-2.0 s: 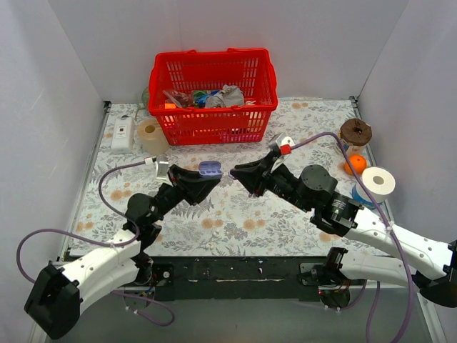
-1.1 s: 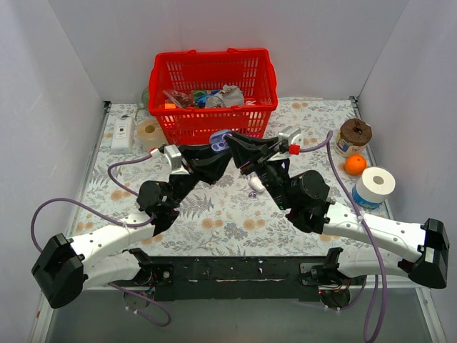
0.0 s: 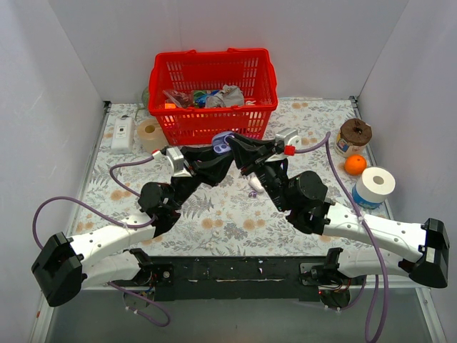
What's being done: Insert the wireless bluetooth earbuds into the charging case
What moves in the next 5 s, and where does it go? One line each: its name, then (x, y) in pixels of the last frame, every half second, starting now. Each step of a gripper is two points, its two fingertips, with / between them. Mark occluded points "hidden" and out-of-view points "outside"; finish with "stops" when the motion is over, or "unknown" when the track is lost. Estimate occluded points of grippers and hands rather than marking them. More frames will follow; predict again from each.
purple charging case: (223, 142) (223, 142) (224, 141) (224, 140) (221, 143) (215, 152) (229, 178) (227, 181) (227, 179) (227, 177) (225, 172)
purple earbud: (228, 138) (229, 138) (230, 139) (229, 138) (227, 141) (220, 151) (234, 180) (232, 183) (231, 181) (231, 180) (229, 175)
robot's left gripper: (230, 143)/(236, 150) (230, 143)/(236, 150) (231, 144)/(237, 150) (230, 142)/(236, 148) (229, 142)/(235, 147) (219, 154)/(223, 161) (233, 185)/(232, 192) (232, 186)/(230, 194) (232, 184)/(231, 191) (232, 182)/(231, 189) (230, 178)/(230, 184)
robot's right gripper: (230, 136)/(234, 134) (231, 136)/(234, 135) (232, 138)/(237, 136) (233, 140)/(243, 136) (237, 144)/(249, 139) (246, 138)/(259, 130) (226, 163)/(236, 152) (233, 181)/(241, 170) (228, 179)/(234, 172) (230, 175)/(235, 170) (231, 171)/(234, 169)

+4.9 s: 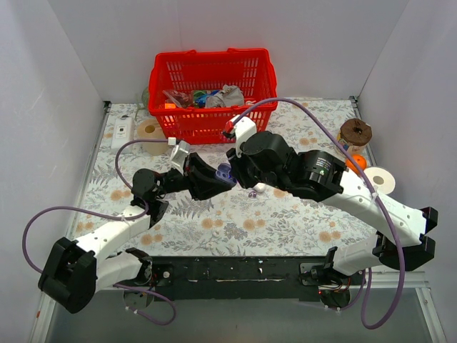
purple charging case: (226, 174) (222, 169) (215, 160) (214, 160) (216, 161) (217, 163) (218, 165) (217, 164) (213, 162) (205, 172) (198, 187)
purple earbud: (231, 177) (226, 172) (221, 164) (220, 164) hidden hidden (222, 170) (221, 169) (219, 166) (211, 177) (204, 191)
robot's left gripper: (231, 178)/(231, 185) (227, 174)/(228, 181) (220, 164)/(223, 170) (220, 164)/(222, 171) (221, 166)/(223, 173) (222, 167)/(224, 174) (224, 169)/(225, 176) (223, 168)/(224, 175) (220, 164)/(222, 171) (208, 180)/(210, 187) (203, 191)/(205, 198)
robot's right gripper: (231, 172)/(235, 169) (231, 170)/(231, 170) (230, 172)/(230, 172) (229, 168)/(235, 164) (219, 166)/(227, 159) (223, 165)/(229, 159) (224, 165)/(227, 161) (224, 164)/(225, 163) (225, 168)/(234, 161) (267, 175)/(273, 173) (259, 190)/(265, 188)

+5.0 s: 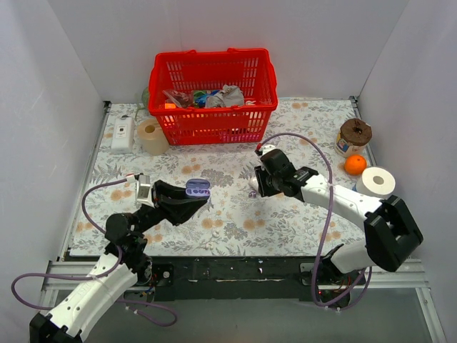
purple earbud: (252, 194) (252, 194) (252, 194) (251, 194) (243, 204) hidden hidden hidden hidden (241, 211) (241, 209)
robot's right gripper: (259, 190)/(265, 188) (252, 193)/(260, 191) (255, 194)/(259, 193) (258, 191)/(259, 190) (243, 212)/(243, 211) (245, 216)/(250, 204) (235, 201)/(244, 193) (239, 214)/(239, 214) (246, 214)/(246, 214) (245, 208)/(245, 208) (240, 200)/(249, 193)

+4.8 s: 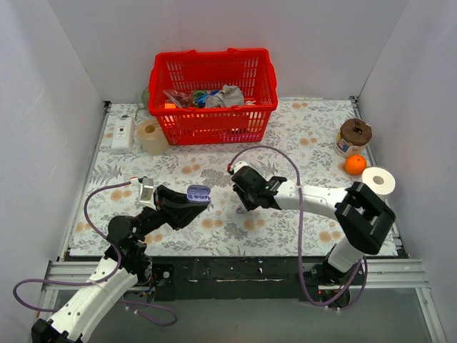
purple charging case: (199, 194) (198, 193) (197, 193) (198, 193) (198, 193) (198, 192) (207, 190) (216, 191) stops
purple earbud: (204, 198) (203, 198) (203, 197) (203, 197) (204, 197) (203, 197) (212, 195) (221, 197) hidden hidden hidden
purple earbud: (241, 209) hidden hidden hidden hidden hidden (239, 176) (238, 188) (221, 192) (211, 191) (210, 190)
robot's left gripper: (204, 197)/(206, 203) (202, 196)/(204, 202) (202, 197)/(204, 203) (202, 197)/(204, 203) (203, 197)/(205, 203) (203, 196)/(205, 202) (210, 193)/(213, 199) (223, 195)/(222, 203) stops
robot's right gripper: (246, 203)/(251, 200) (231, 211)/(241, 202) (234, 212)/(240, 206) (235, 214)/(240, 209) (238, 214)/(242, 210) (241, 211)/(244, 209) (235, 180)/(237, 176) (239, 194)/(240, 190) (220, 198)/(221, 194) (211, 194)/(213, 190) (209, 192)/(211, 188)

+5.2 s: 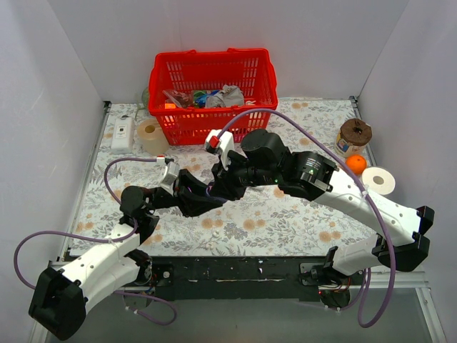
purple charging case: (218, 191) (217, 190) (216, 189) (216, 188) (215, 189) (216, 191) (216, 190) (207, 179) (202, 179) (198, 183) (197, 184)
robot's left gripper: (222, 194)/(222, 203) (222, 194)/(222, 202) (222, 192)/(222, 201) (221, 191)/(221, 199) (220, 193)/(219, 202) (220, 194)/(220, 202) (222, 189)/(222, 197) (208, 181)/(212, 179) (203, 186)/(208, 183) (182, 187)/(195, 181) (180, 171)/(198, 158)
robot's right gripper: (210, 191)/(211, 188) (210, 191)/(212, 188) (209, 193)/(213, 185) (228, 165)/(230, 162) (226, 177)/(226, 177) (220, 184)/(220, 184) (226, 185)/(226, 185) (257, 198)/(257, 198) (259, 202)/(259, 202) (260, 201)/(261, 200) (266, 198)/(267, 197)

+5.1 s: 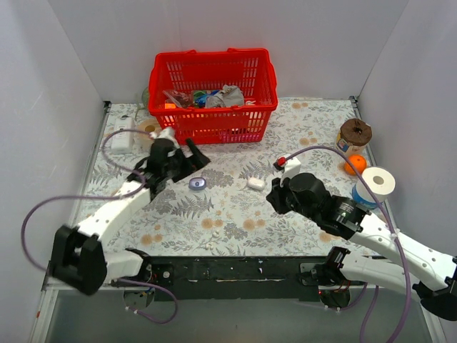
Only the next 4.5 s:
white charging case: (256, 184) (256, 184) hidden hidden hidden hidden hidden (230, 192) (224, 204) (224, 203)
robot's left gripper: (190, 171)/(210, 160) (227, 186)/(251, 185) (238, 184)/(262, 188) (240, 182)/(264, 186) (244, 184)/(268, 184) (244, 185)/(264, 185) (238, 188)/(256, 189) (223, 192)/(236, 203) (221, 196)/(231, 214) (221, 194)/(231, 212)
robot's right gripper: (267, 196)/(269, 195) (282, 186)/(286, 184) (283, 189)/(288, 187) (284, 190)/(288, 188) (284, 189)/(288, 188) (285, 191)/(290, 190) (286, 191)/(291, 189) (256, 196)/(276, 185) (228, 201)/(243, 189) (222, 205)/(237, 195)

